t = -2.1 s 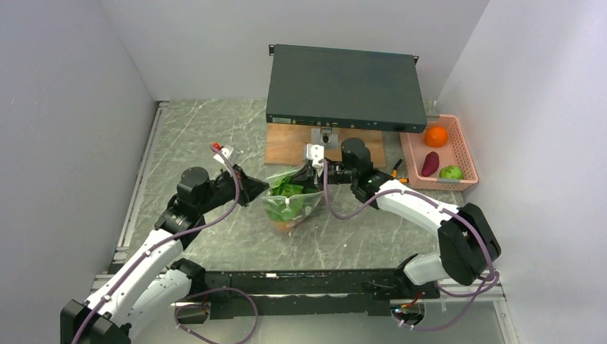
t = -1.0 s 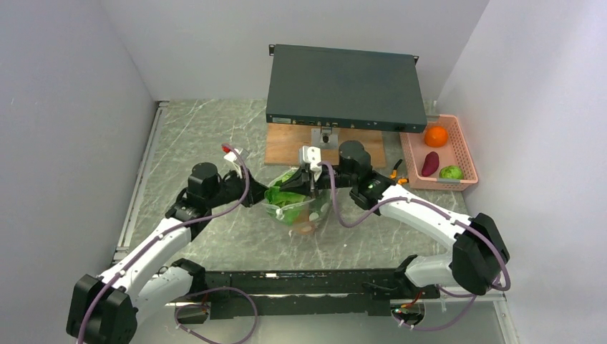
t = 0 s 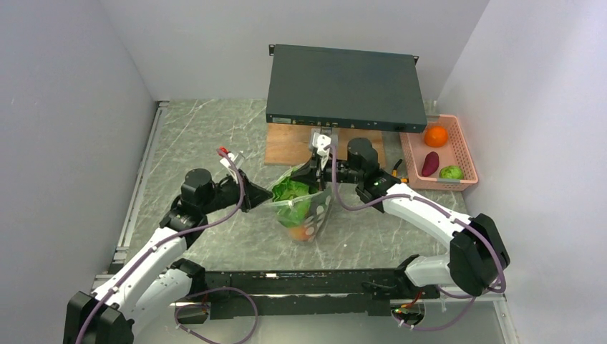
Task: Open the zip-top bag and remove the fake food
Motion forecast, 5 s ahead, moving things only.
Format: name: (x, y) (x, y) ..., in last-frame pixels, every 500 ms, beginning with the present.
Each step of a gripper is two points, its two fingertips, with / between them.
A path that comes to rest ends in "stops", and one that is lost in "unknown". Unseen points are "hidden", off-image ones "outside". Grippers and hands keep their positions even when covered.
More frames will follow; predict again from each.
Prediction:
clear zip-top bag with white dots: (302, 203) (301, 213) (306, 210) (308, 210) (301, 214) (292, 216) (292, 215) (294, 215) (298, 216) stops
green toy lettuce: (292, 200) (293, 207) (299, 209) (301, 209) (295, 210) (286, 212) (285, 211) (286, 213) (289, 215) stops
orange toy peach: (300, 231) (296, 236) (307, 233) (314, 230) (301, 235) (285, 239) (283, 239) (282, 238) (280, 238) (283, 238) (294, 234)
robot's left gripper: (272, 193)/(272, 193) (278, 198)/(278, 198) (280, 202)/(280, 202) (280, 202)/(280, 202) (279, 194)/(279, 194) (276, 190)/(276, 190) (277, 190)/(277, 190) (281, 187)/(281, 187) (284, 188)/(284, 188) (284, 190)/(284, 190) (279, 195)/(279, 195)
robot's right gripper: (290, 176)/(290, 176) (288, 204)/(287, 196) (297, 218)/(289, 195) (299, 219)/(290, 203) (282, 212)/(274, 188) (283, 197)/(282, 186) (292, 208)/(280, 186) (305, 224)/(283, 202) (295, 230)/(277, 206) (286, 222)/(283, 219) (291, 206)/(290, 205)

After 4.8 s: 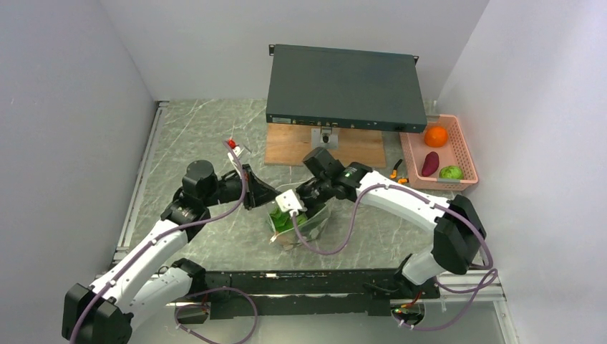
clear zip-top bag with white dots: (299, 217) (302, 210) (301, 208) (292, 217) (301, 210) (300, 213) (299, 209) (301, 201) (293, 203) (286, 202) (284, 200)
green toy lettuce: (290, 218) (293, 205) (293, 202) (290, 210) (296, 202) (294, 198) (293, 184) (289, 169) (288, 157) (294, 156) (311, 157)
orange toy peach: (288, 238) (305, 228) (302, 226) (276, 234) (293, 227) (298, 237) (300, 231) (300, 220) (294, 227) (282, 226) (274, 224)
dark green toy avocado: hidden hidden hidden hidden hidden (318, 220) (313, 218) hidden (287, 200) (279, 197) (276, 196)
slender green toy pepper: hidden hidden hidden hidden hidden hidden hidden hidden (304, 201) (296, 197) (293, 195)
robot's left gripper: (281, 194)/(281, 194) (273, 196)/(273, 196) (272, 197)/(272, 197) (278, 191)/(278, 191) (275, 192)/(275, 192) (271, 196)/(271, 196) (272, 193)/(272, 193) (271, 188)/(271, 188) (270, 187)/(270, 187) (266, 179)/(266, 179) (265, 177)/(265, 177)
robot's right gripper: (288, 213)/(287, 212) (295, 200)/(295, 200) (292, 192)/(292, 191) (277, 198)/(277, 197) (295, 191)/(295, 191) (298, 186)/(298, 185) (295, 166)/(295, 165) (292, 154)/(292, 153) (290, 144)/(290, 143) (296, 144)/(297, 143) (313, 142)/(313, 141)

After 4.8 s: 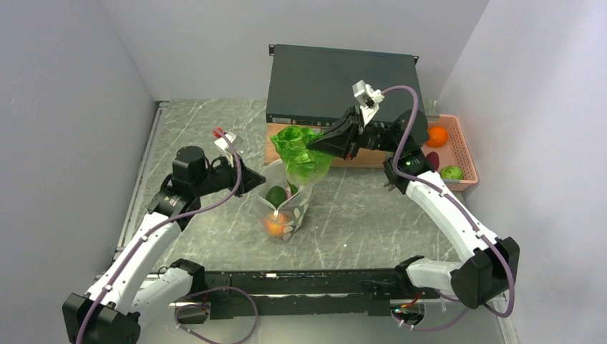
green toy lettuce: (303, 156) (331, 160) (357, 168) (378, 178) (395, 177) (410, 168) (427, 146) (437, 133) (432, 144) (425, 151) (426, 151)
orange toy peach: (276, 224) (270, 223) (266, 221) stops
robot's left gripper: (265, 178)/(265, 178) (264, 175)/(264, 175) (263, 172)/(263, 172) (261, 170)/(261, 170) (257, 169)/(257, 169) stops
robot's right gripper: (308, 142)/(308, 142) (333, 147)/(333, 147) (359, 155)/(359, 155) (383, 165)/(384, 165) (402, 167)/(403, 167) (423, 154)/(423, 154) (441, 133)/(441, 134) (448, 121)/(449, 121) (440, 129)/(441, 130) (427, 127)/(442, 136) (428, 123)/(448, 131)

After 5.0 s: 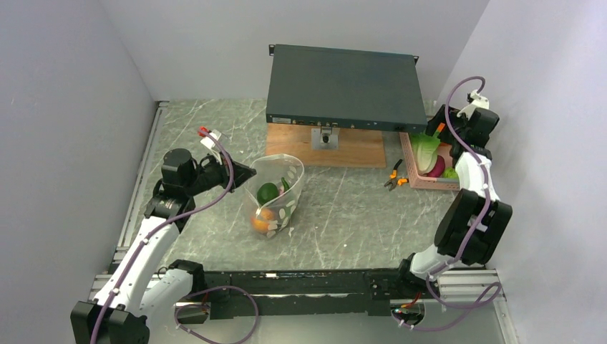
clear zip-top bag with white dots: (276, 195) (276, 195) (279, 198) (282, 201) (284, 202) (284, 202) (284, 202) (284, 202) (285, 203) (283, 208) (282, 212)
dark green toy avocado: (267, 194) (267, 194) (272, 196) (273, 198) (275, 200) (278, 201) (277, 201) hidden hidden hidden hidden
slender green toy pepper: (285, 190) (285, 190) (291, 192) (293, 195) (295, 198) (298, 202) hidden hidden hidden hidden hidden
small purple toy vegetable: (281, 194) (281, 194) (284, 198) (286, 201) (287, 203) (290, 205) hidden hidden hidden hidden hidden
robot's left gripper: (255, 170)/(255, 170) (256, 172)/(256, 172) (260, 174)/(260, 174) (265, 177)/(265, 177) (272, 179)/(272, 179) (274, 178)/(274, 178) (264, 172)/(269, 175) (230, 171)/(249, 176) (235, 204)/(241, 204) (255, 212)/(257, 212) (261, 212)/(262, 212)
robot's right gripper: (428, 124)/(449, 131) (404, 155)/(425, 151) (367, 199)/(373, 177) (340, 199)/(337, 172) (305, 196)/(300, 175) (286, 197)/(285, 188) (284, 209)/(282, 201) (281, 216)/(279, 207) (277, 224)/(274, 209) (273, 232)/(268, 213) (271, 240)/(265, 218)

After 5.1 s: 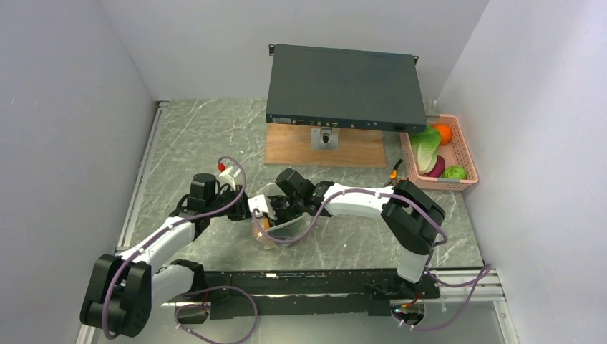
clear zip-top bag with white dots: (282, 214) (283, 211) (285, 208) (289, 205) (294, 204) (300, 203) (297, 202) (292, 197) (284, 195) stops
orange toy peach: (263, 228) (266, 221) (269, 213) (275, 209) (284, 207) (295, 202) (307, 197) (323, 184) (347, 173) (367, 178) (381, 180)
slender green toy pepper: hidden hidden hidden hidden hidden hidden (299, 213) (298, 199) stops
robot's left gripper: (262, 212)/(263, 212) (261, 213)/(263, 212) (249, 199)/(259, 201) (230, 187)/(252, 195) (234, 190)/(254, 196) (235, 189)/(254, 195) (235, 190)/(255, 194) (236, 186)/(255, 190) stops
robot's right gripper: (271, 242)/(265, 219) (267, 241)/(263, 220) (272, 229)/(268, 208) (284, 222)/(278, 201) (290, 223)/(283, 202) (303, 214)/(294, 191) (317, 210)/(307, 186) (330, 196)/(325, 171) (348, 185)/(352, 165) (364, 187)/(373, 174) (376, 185)/(388, 179)

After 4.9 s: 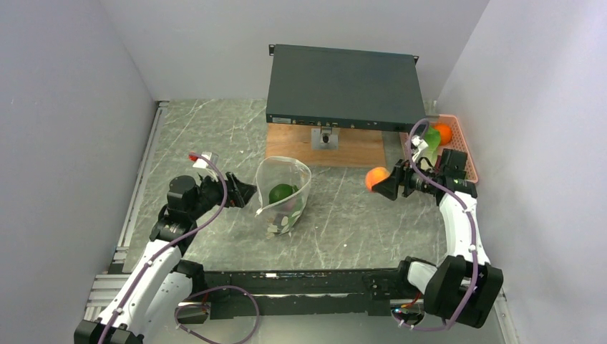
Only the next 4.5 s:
orange toy peach: (378, 180) (400, 180) (409, 170) (422, 162) (436, 157) (448, 156) (451, 152) stops
robot's left gripper: (236, 183)/(256, 186) (235, 182)/(255, 185) (234, 182)/(254, 185) (225, 173)/(246, 173) (223, 167)/(245, 164) (225, 160)/(246, 157) (223, 162)/(245, 159) (221, 167)/(244, 166) (234, 169)/(256, 170) (245, 163)/(263, 166)
robot's right gripper: (373, 186)/(385, 179) (395, 181)/(407, 182) (404, 171)/(418, 174) (415, 161)/(432, 163) (427, 160)/(448, 160) (446, 164)/(469, 162) (447, 159)/(469, 155) (433, 152)/(459, 143) (393, 203)/(404, 180) (360, 209)/(358, 181)

